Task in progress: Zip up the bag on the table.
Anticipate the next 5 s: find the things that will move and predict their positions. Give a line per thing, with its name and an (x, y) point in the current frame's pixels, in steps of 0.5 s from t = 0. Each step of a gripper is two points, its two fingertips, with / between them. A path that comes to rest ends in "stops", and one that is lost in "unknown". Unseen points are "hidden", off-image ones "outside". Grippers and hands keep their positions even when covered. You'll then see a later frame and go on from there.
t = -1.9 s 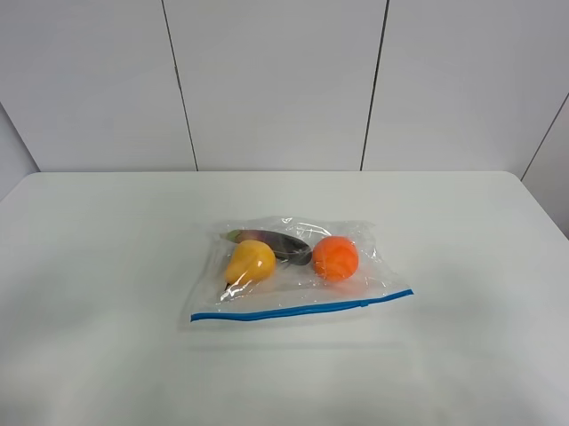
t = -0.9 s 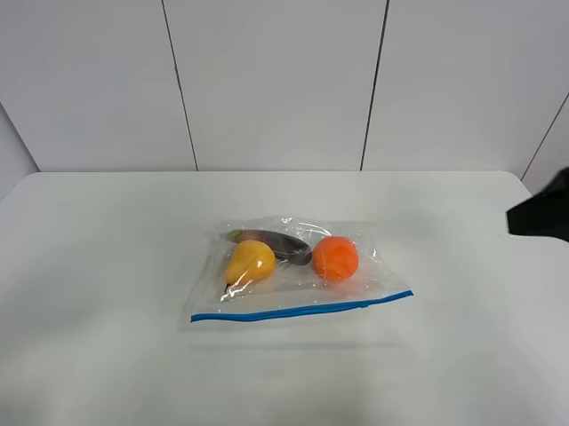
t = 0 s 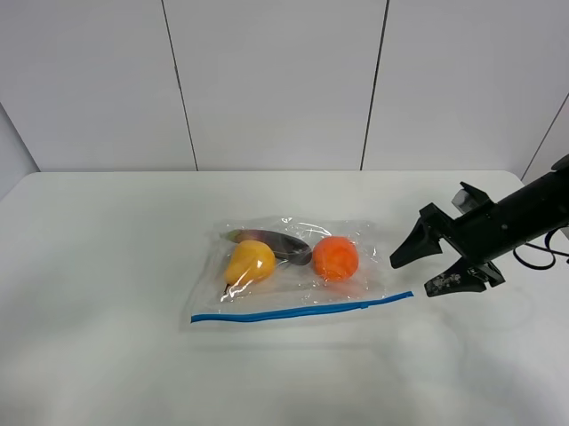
clear zip bag of toy fruit with blue zipper: (295, 270) (295, 270) (295, 270) (295, 269) (294, 268) (290, 265) (285, 261) (265, 252) (244, 243) stops
right gripper: (392, 265)/(428, 294) (382, 280)/(408, 307) (381, 285)/(404, 311) (384, 287)/(400, 307) (386, 290)/(396, 302) (385, 286)/(390, 295) (380, 276)/(384, 285) (347, 251)/(352, 259) (313, 225)/(317, 234) stops

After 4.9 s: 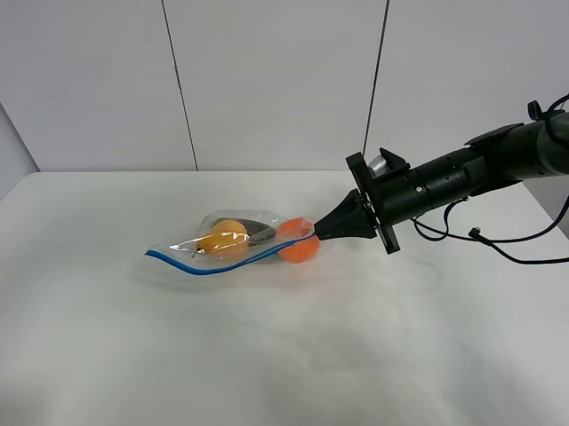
left gripper: outside outside outside outside (271, 222)/(293, 272) (276, 228)/(291, 262) (281, 233)/(289, 253) (284, 238)/(288, 244) (284, 238)/(287, 242) (272, 232)/(274, 236) (219, 229)/(221, 233)
right gripper: (315, 228)/(318, 237) (315, 228)/(318, 237) (314, 227)/(318, 236) (314, 227)/(318, 236) (314, 226)/(317, 235) (314, 225)/(317, 234) (313, 224)/(317, 233) (313, 224)/(317, 233) (312, 224)/(317, 233) (311, 223)/(315, 232) (321, 218)/(325, 227)

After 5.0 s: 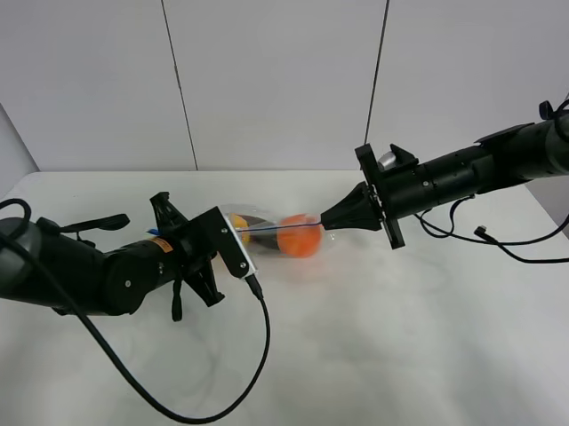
left gripper: (219, 229)/(221, 233) (192, 221)/(195, 226) (165, 214)/(168, 218) (148, 205)/(171, 236) (107, 220)/(140, 239) (110, 216)/(139, 227) (75, 227)/(124, 228) (25, 249)/(90, 248) outside outside outside

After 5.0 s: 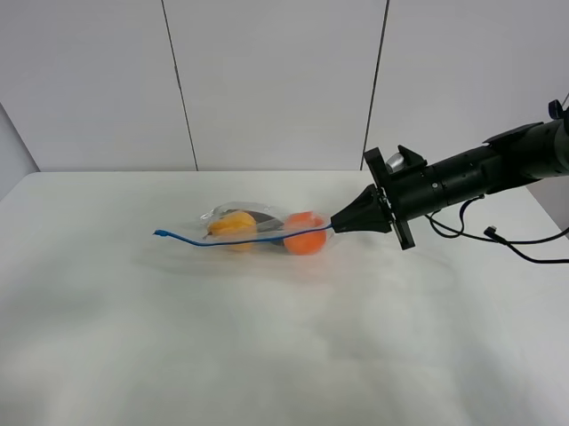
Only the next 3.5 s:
clear zip bag of toy fruit with blue zipper: (255, 230) (255, 230) (263, 237) (269, 243) stops
right gripper: (331, 221)/(334, 230) (333, 221)/(337, 230) (382, 224)/(416, 226) (427, 228)/(486, 225) (464, 259)/(526, 258) (517, 366)/(567, 367) outside outside

